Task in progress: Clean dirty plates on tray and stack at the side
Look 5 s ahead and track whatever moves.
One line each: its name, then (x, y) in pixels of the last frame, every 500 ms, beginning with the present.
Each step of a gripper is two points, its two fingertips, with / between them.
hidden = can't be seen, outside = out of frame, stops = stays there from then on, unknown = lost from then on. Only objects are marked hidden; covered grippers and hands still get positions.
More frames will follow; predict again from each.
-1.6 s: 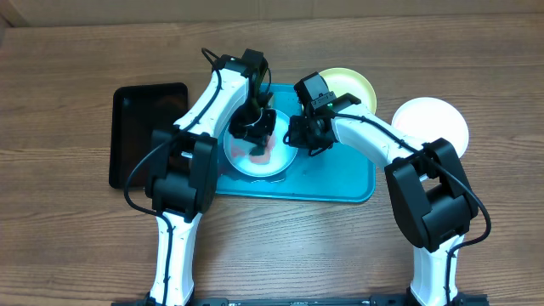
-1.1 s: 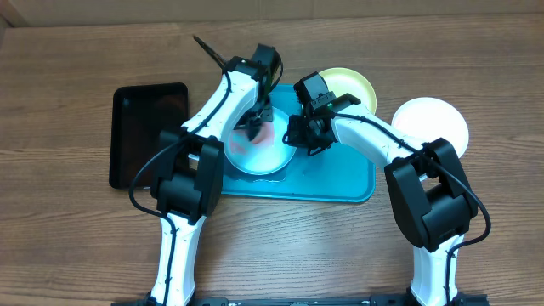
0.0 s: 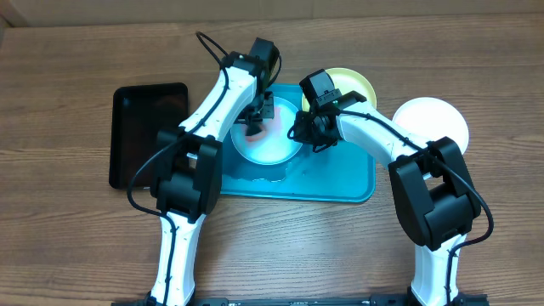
light blue plate: (267, 130) (271, 131) (274, 132) (279, 131) (290, 118) (297, 99) (298, 101) (297, 121) (344, 119) (411, 99) (450, 120)
green and pink sponge: (255, 129) (245, 117) (235, 106) (227, 96) stops
robot's left gripper: (251, 120)/(251, 120) (243, 85)/(243, 85) (231, 86)/(232, 86) stops
robot's right gripper: (304, 137)/(305, 137) (296, 141)/(308, 142) (297, 149)/(298, 149) (320, 127)/(320, 127) (327, 120)/(327, 120) (330, 109)/(330, 109) (331, 109)/(332, 109) (333, 124)/(333, 124) (357, 123)/(358, 123) (448, 120)/(448, 120) (483, 146)/(483, 146)

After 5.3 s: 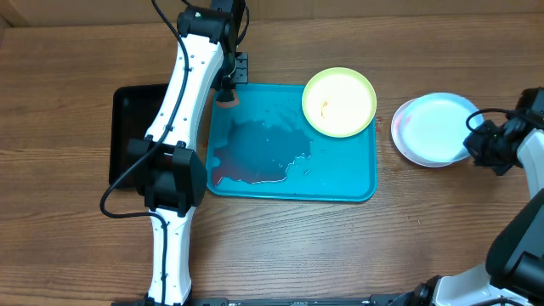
yellow plate: (339, 102) (339, 102) (339, 102) (339, 102) (326, 114) (287, 144) (280, 148) (283, 148) (284, 148) (284, 148) (281, 144)
robot's right gripper: (472, 151)/(473, 152) (439, 140)/(453, 152) (389, 99)/(403, 108) (368, 122)/(376, 128) (358, 130)/(359, 130) (321, 153)/(324, 154) (306, 141)/(318, 139) (309, 143)/(314, 142) (313, 126)/(322, 125) (316, 134)/(324, 134) (313, 138)/(314, 138)

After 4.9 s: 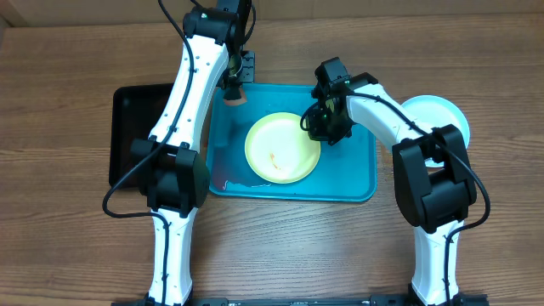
yellow plate: (282, 148) (275, 130) (275, 130) (275, 130) (276, 123) (278, 120) (279, 121) (278, 124) (276, 126) stops
green and pink sponge: (235, 94) (241, 95) (255, 119) (268, 142) (265, 132) (259, 123) (276, 125) (282, 130) (271, 133) (280, 129) (269, 124)
robot's left gripper: (235, 83)/(236, 83) (244, 85)/(245, 85) (261, 122)/(261, 122) (275, 141)/(276, 141) (268, 123)/(268, 123) (250, 115)/(251, 115) (293, 123)/(293, 123) (276, 115)/(276, 115) (260, 118)/(260, 118) (293, 128)/(293, 128) (264, 110)/(264, 110)

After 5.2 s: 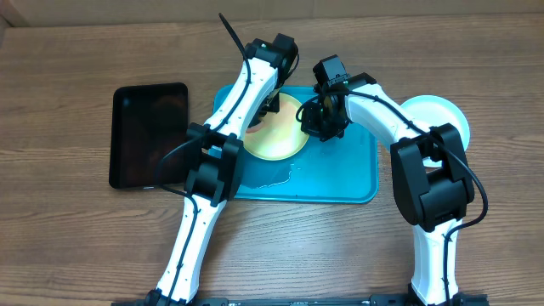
yellow plate: (273, 126) (274, 128) (275, 129) (275, 125) (284, 126) (309, 129) (330, 124) (342, 108) (341, 105) (326, 119) (372, 107)
green and pink sponge: (255, 122) (263, 127) (267, 128) (254, 115) (245, 103) (243, 98) stops
robot's left gripper: (246, 114)/(246, 114) (257, 128)/(258, 128) (282, 121)/(282, 121) (253, 109)/(254, 109) (244, 89)/(245, 89) stops
robot's right gripper: (310, 134)/(310, 134) (310, 136)/(310, 136) (311, 136)/(311, 136) (311, 134)/(311, 134) (314, 136)/(314, 136) (353, 125)/(353, 125) (366, 129)/(366, 129) (378, 121)/(379, 121) (379, 118)/(379, 118) (361, 123)/(361, 123) (411, 123)/(411, 123)

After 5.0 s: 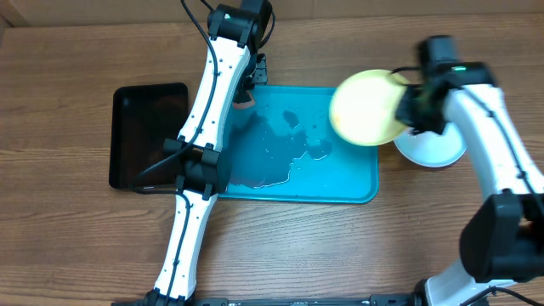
yellow plate: (372, 107) (443, 124) (430, 130) stops
green and pink sponge: (243, 97) (243, 97) (241, 98) (199, 75) (156, 124) (155, 138) (158, 131) stops
robot's left gripper: (243, 87)/(243, 87) (243, 86)/(243, 86) (240, 88)/(240, 88) (198, 63)/(198, 63) (151, 116)/(152, 115) (135, 134)/(153, 127) (110, 119)/(152, 105) (103, 77)/(151, 61) stops
robot's right gripper: (411, 123)/(411, 123) (470, 150)/(471, 150) (446, 144)/(469, 167) (421, 99)/(457, 124) (394, 91)/(432, 111) (393, 94)/(432, 113) (394, 99)/(435, 117) (413, 96)/(462, 112) (430, 106)/(484, 122) (433, 117)/(491, 124) (428, 101)/(488, 95)

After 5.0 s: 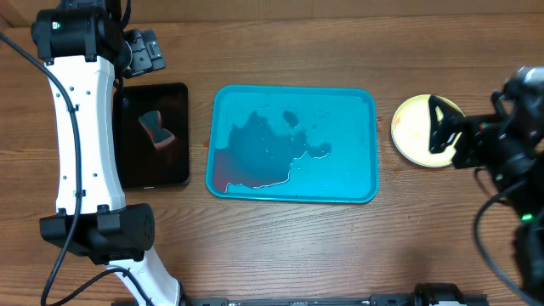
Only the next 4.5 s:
robot's left gripper: (103, 77)/(151, 61) (103, 77)/(151, 61) (103, 77)/(151, 61) (103, 77)/(151, 61) (103, 77)/(151, 61) (103, 78)/(151, 62) (127, 33)/(174, 19) (141, 82)/(192, 80) (150, 152)/(200, 160) (157, 176)/(204, 182)
robot's right gripper: (428, 101)/(488, 95) (396, 150)/(446, 139) (388, 170)/(435, 159) (383, 178)/(427, 167) stops

